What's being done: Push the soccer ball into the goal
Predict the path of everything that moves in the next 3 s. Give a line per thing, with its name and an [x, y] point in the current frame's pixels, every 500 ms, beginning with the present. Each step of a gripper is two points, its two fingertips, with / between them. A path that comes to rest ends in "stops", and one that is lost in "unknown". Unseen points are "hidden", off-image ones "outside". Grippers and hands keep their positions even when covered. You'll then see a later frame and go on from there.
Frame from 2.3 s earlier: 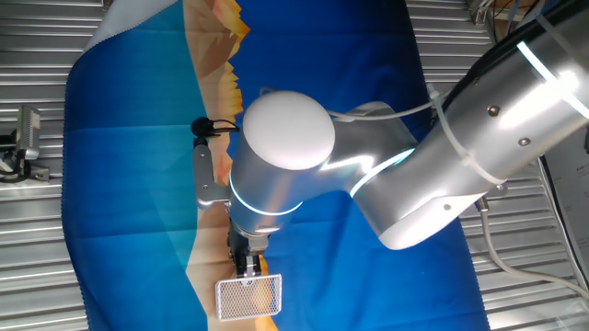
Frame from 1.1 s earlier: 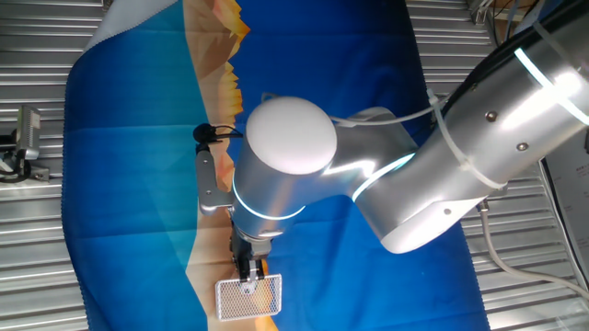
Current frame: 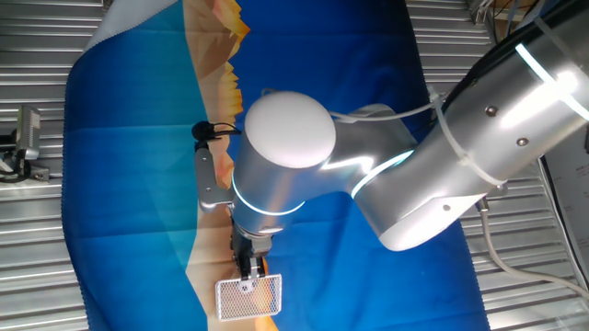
gripper: [240, 262]/[240, 262] [243, 253]/[243, 253] [240, 240]/[240, 240] [243, 224]/[243, 224] [249, 221]/[249, 221] [245, 220]/[245, 220] [240, 221]/[240, 221]

